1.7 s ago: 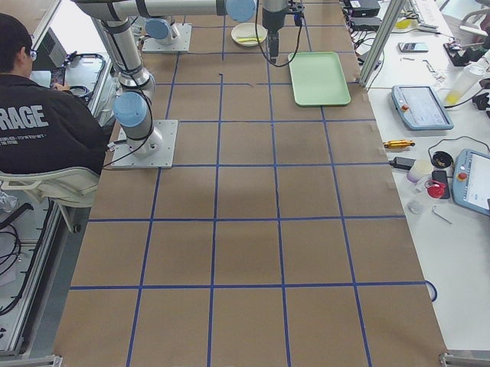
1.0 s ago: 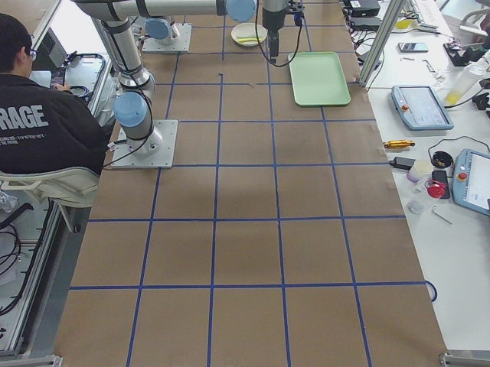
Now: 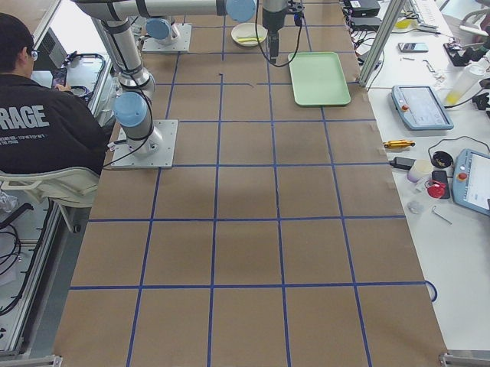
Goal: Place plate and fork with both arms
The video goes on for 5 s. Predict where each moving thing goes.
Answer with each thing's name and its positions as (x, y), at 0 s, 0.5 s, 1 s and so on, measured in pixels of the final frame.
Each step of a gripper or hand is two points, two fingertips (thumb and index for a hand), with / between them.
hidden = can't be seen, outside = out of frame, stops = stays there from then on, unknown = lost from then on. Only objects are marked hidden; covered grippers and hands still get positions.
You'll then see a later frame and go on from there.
cream round plate: (249, 34) (249, 34) (249, 34) (249, 34) (250, 35) (254, 35) (266, 37) (287, 40) (303, 50) (315, 64) (316, 71)
yellow plastic fork: (250, 39) (250, 39) (250, 39) (250, 39) (251, 39) (255, 40) (266, 42) (286, 46) (303, 57) (314, 71) (315, 77)
pale green spoon: (248, 36) (248, 36) (248, 36) (248, 36) (249, 36) (253, 37) (264, 39) (285, 43) (301, 53) (312, 67) (313, 73)
black smartphone: (59, 80) (59, 80) (59, 80) (59, 80) (55, 77) (46, 70) (40, 62) (35, 55) (34, 51) (36, 51) (39, 52)
person's hand: (57, 85)/(67, 83) (58, 85)/(67, 83) (58, 85)/(67, 82) (59, 86)/(67, 82) (56, 83)/(63, 79) (47, 76)/(55, 71) (41, 69)/(48, 63) (37, 62)/(44, 55) (36, 58)/(43, 51) (38, 56)/(46, 50) (39, 57)/(48, 51)
robot's left gripper: outside outside outside (245, 8)/(245, 15) (243, 14)/(243, 19) (245, 17)/(245, 18) (258, 17)/(258, 17) (276, 20)/(277, 20) (299, 36)/(299, 36) (310, 52)/(310, 53) (311, 59)/(312, 59)

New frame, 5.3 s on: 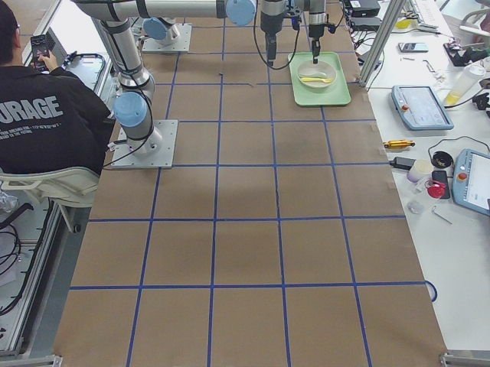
black smartphone: (41, 53) (43, 53) (46, 53) (40, 52) (31, 49) (21, 44) (26, 44) (33, 46) (33, 46) (34, 47) (36, 49)
person's hand: (40, 57)/(50, 51) (44, 58)/(53, 52) (47, 58)/(56, 53) (40, 58)/(50, 52) (30, 54)/(40, 47) (19, 49)/(29, 42) (23, 48)/(35, 43) (30, 48)/(41, 43) (30, 48)/(41, 43) (31, 49)/(42, 46) (34, 50)/(44, 48)
robot's left gripper: (312, 59)/(313, 59) (308, 34)/(311, 39) outside/(292, 7) outside outside outside stops
robot's right gripper: (268, 50)/(269, 66) (268, 50)/(269, 66) (268, 50)/(269, 66) (268, 49)/(270, 65) (269, 49)/(270, 65) (282, 51)/(284, 67) (307, 53)/(310, 68) (316, 57)/(315, 71) (311, 64)/(311, 75) (309, 70)/(309, 76) (308, 72)/(309, 78)

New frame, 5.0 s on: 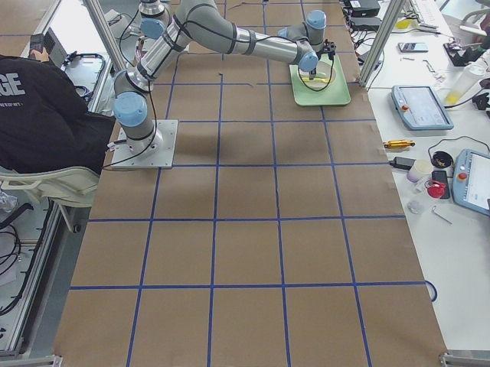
yellow plastic fork: (316, 80) (316, 79) (316, 79) (316, 78) (320, 84) (323, 89) (324, 93) stops
black smartphone: (36, 49) hidden hidden hidden hidden (34, 54) (38, 56) stops
person's hand: (34, 50)/(44, 48) outside outside outside outside (38, 60)/(42, 53) (41, 63)/(46, 55) (45, 66)/(50, 58) (45, 66)/(51, 59) (44, 66)/(51, 58) (43, 63)/(52, 56)
robot's right gripper: (308, 72)/(309, 78) (308, 74)/(309, 79) (308, 77)/(308, 81) (309, 75)/(309, 79) (317, 74)/(317, 77) (316, 87)/(317, 90) (316, 92)/(317, 96) (313, 88)/(315, 97) (303, 69)/(307, 85) (277, 54)/(280, 71) (271, 52)/(273, 69)

